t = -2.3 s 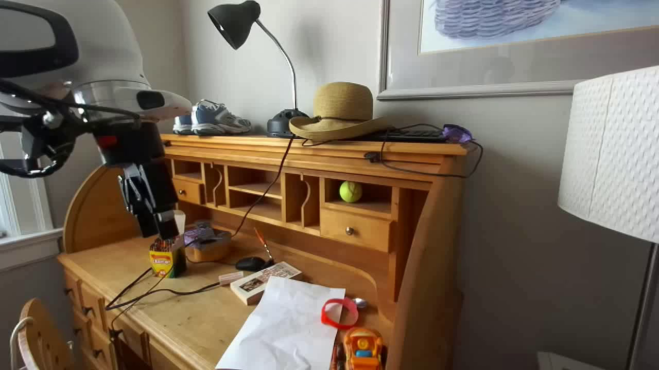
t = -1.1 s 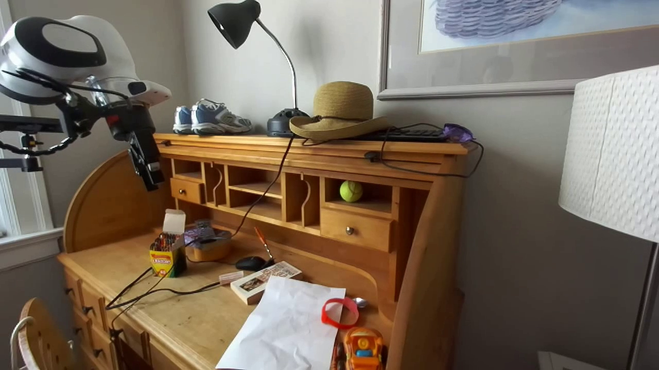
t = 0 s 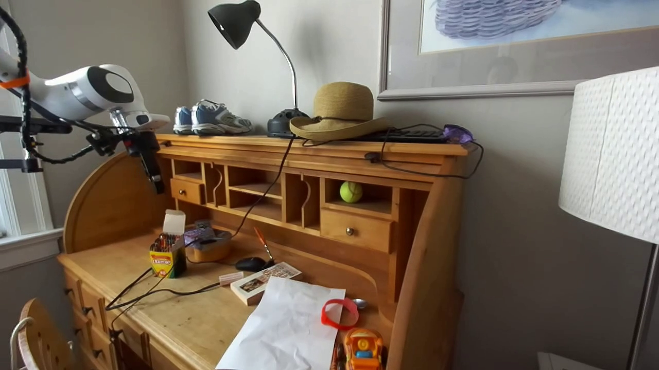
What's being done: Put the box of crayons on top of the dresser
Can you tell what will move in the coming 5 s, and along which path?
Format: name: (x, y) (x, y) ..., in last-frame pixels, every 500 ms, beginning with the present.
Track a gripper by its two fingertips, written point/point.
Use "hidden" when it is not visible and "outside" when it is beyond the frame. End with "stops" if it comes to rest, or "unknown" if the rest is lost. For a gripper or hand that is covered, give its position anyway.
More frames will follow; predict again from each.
gripper: (163, 189)/(163, 193) (169, 192)/(168, 197) (158, 220)/(162, 213) (148, 217)/(157, 204) (168, 216)/(177, 204) (180, 220)/(185, 211) (181, 212)/(184, 205) (176, 221)/(177, 216) (162, 227)/(164, 225) (153, 232)/(155, 230) (156, 238)/(161, 235)

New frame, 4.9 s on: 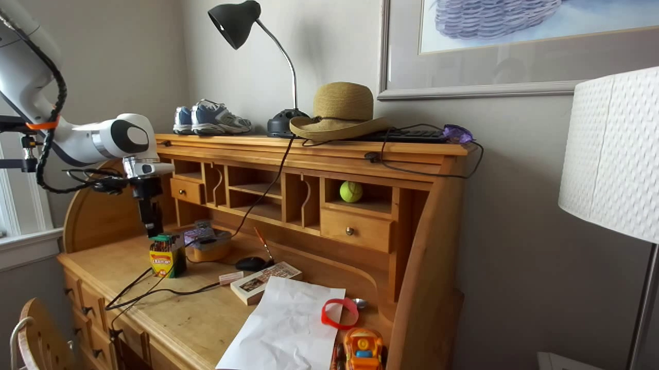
gripper: (156, 237)/(161, 234) (161, 244)/(167, 241) (164, 247)/(169, 244) (153, 242)/(153, 242) (168, 229)/(157, 235) (188, 222)/(168, 229) (191, 225)/(164, 232) (184, 227)/(155, 232) (184, 229)/(156, 233) (184, 232)/(158, 234) (182, 235)/(158, 236)

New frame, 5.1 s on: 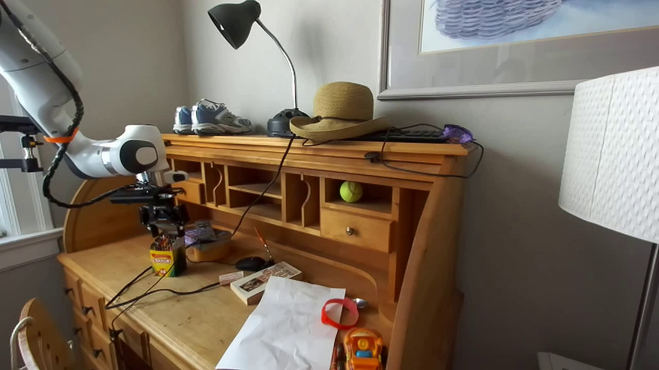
yellow and green crayon box: (168, 255) (168, 255) (168, 255) (166, 255) (165, 254) (164, 253) (164, 234) (167, 213) (173, 196) (173, 195) (196, 150)
gripper: (182, 236)/(158, 237) (185, 240)/(162, 241) (184, 245)/(162, 247) (182, 249)/(160, 250) (182, 248)/(164, 249) (176, 247)/(158, 248) (172, 231)/(154, 233) (182, 204)/(162, 208) (189, 189)/(167, 192) (189, 189)/(166, 192) (210, 144)/(192, 147)

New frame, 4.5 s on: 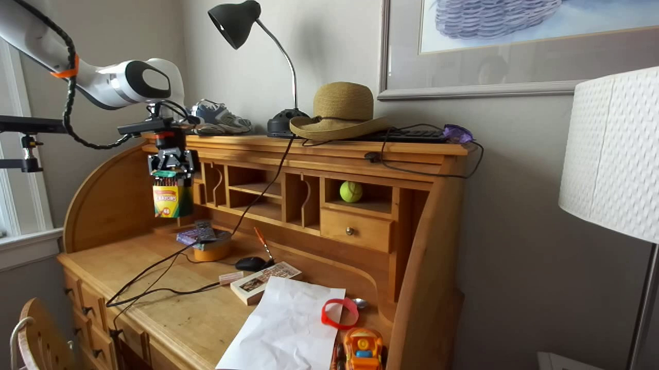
yellow and green crayon box: (173, 195) (197, 148) (211, 112) (221, 112) (237, 109) (252, 106) (252, 106) (253, 107) (257, 111) (258, 113) (260, 116)
gripper: (189, 189)/(167, 191) (211, 140)/(193, 143) (226, 106)/(207, 108) (234, 103)/(215, 105) (255, 88)/(237, 92) (265, 98)/(248, 101) (264, 98)/(246, 101) (266, 101)/(248, 103) (269, 104)/(252, 107) (269, 106)/(252, 109) (271, 110)/(253, 113)

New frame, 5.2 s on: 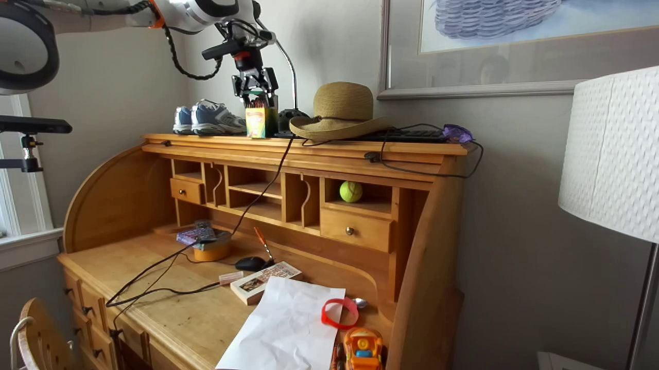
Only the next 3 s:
gripper: (272, 108)/(251, 111) (270, 109)/(254, 112) (277, 108)/(261, 112) (279, 106)/(260, 111) (274, 91)/(253, 98) (253, 55)/(232, 64) (228, 56)/(205, 59)

